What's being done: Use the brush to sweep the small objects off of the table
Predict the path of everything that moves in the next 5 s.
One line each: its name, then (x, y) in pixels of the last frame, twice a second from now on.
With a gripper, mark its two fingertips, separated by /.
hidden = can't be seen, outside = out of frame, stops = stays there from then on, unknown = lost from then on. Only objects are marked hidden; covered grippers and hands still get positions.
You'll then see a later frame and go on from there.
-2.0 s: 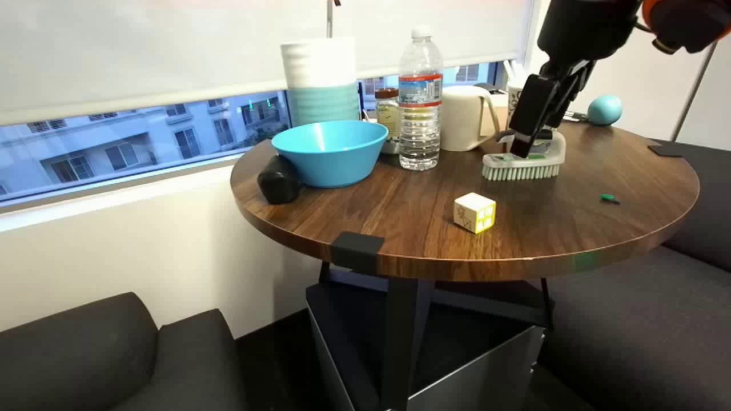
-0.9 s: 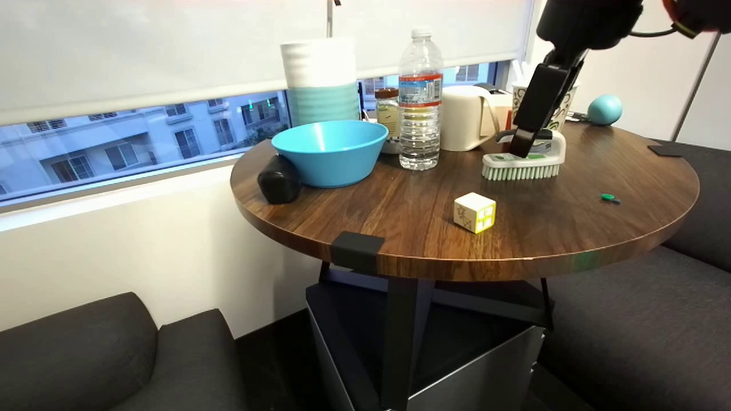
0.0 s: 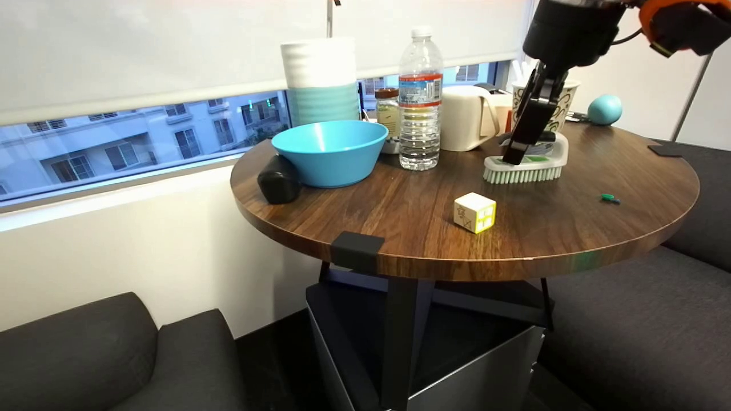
white and green scrub brush: (528, 160) (528, 160) (530, 140) (540, 136) (548, 133) (544, 143) (541, 153) (536, 159) (539, 165) (539, 169) (558, 171)
gripper: (514, 146)/(510, 162) (508, 150)/(508, 153) (510, 132)/(511, 135) (522, 122)/(523, 127) (524, 126)/(525, 130) (519, 134)/(521, 139) (518, 140)/(520, 145) (510, 144)/(512, 149) (510, 160)/(512, 164) (507, 165)/(510, 169) (528, 166)/(531, 170)

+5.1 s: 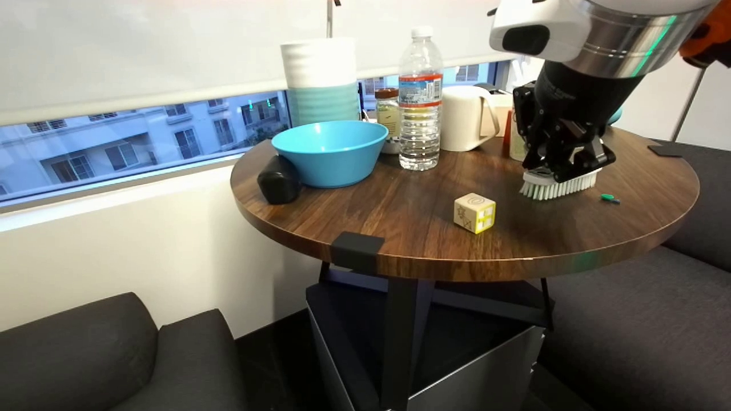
white and green scrub brush: (561, 171) (575, 176) (596, 181) (613, 183) (619, 173) (606, 148) (564, 132) (546, 147) (544, 167) (545, 173) (548, 178)
small green piece: (608, 198) (609, 198) (621, 202) hidden hidden (628, 204) stops
small dark piece: (617, 202) (617, 202) (625, 205) hidden hidden (636, 207) stops
gripper: (530, 167)/(533, 171) (541, 173)/(545, 176) (559, 179)/(563, 183) (574, 183)/(579, 187) (580, 182)/(586, 186) (570, 146)/(575, 150) (531, 127)/(534, 131) (517, 144)/(520, 148) (513, 164)/(517, 168) (512, 170)/(516, 174) (514, 177)/(518, 181)

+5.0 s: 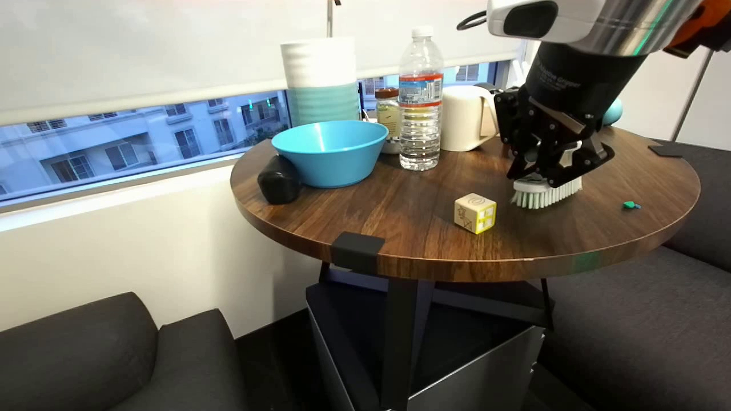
white and green scrub brush: (548, 178) (571, 181) (603, 186) (638, 195) (658, 190) (645, 162) (613, 122) (583, 128) (580, 153) (587, 172) (608, 181)
small dark piece: (636, 207) (636, 207) (636, 207) hidden hidden hidden (653, 210) stops
gripper: (514, 177)/(518, 181) (534, 183)/(539, 186) (561, 187)/(567, 190) (590, 199)/(597, 202) (616, 203)/(624, 206) (606, 162)/(613, 165) (571, 125)/(577, 129) (546, 128)/(551, 132) (545, 155)/(549, 159) (547, 175)/(552, 178) (562, 185)/(568, 188)

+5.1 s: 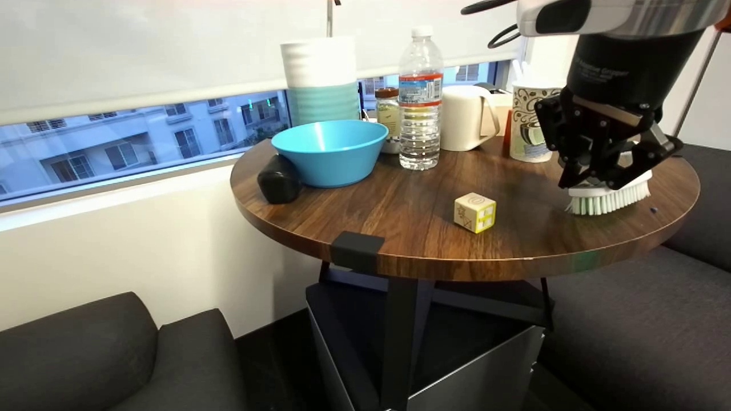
white and green scrub brush: (611, 183) (649, 188) (684, 198) (688, 176) (636, 151) (583, 156) (556, 169) (549, 176) (547, 179) stops
gripper: (566, 186)/(572, 189) (602, 194)/(609, 197) (632, 204)/(640, 207) (640, 189)/(649, 192) (590, 152)/(596, 155) (546, 151)/(551, 154) (516, 173)/(518, 176) (494, 149)/(519, 176) (497, 108)/(542, 157) (527, 81)/(567, 133) (551, 43)/(569, 91)

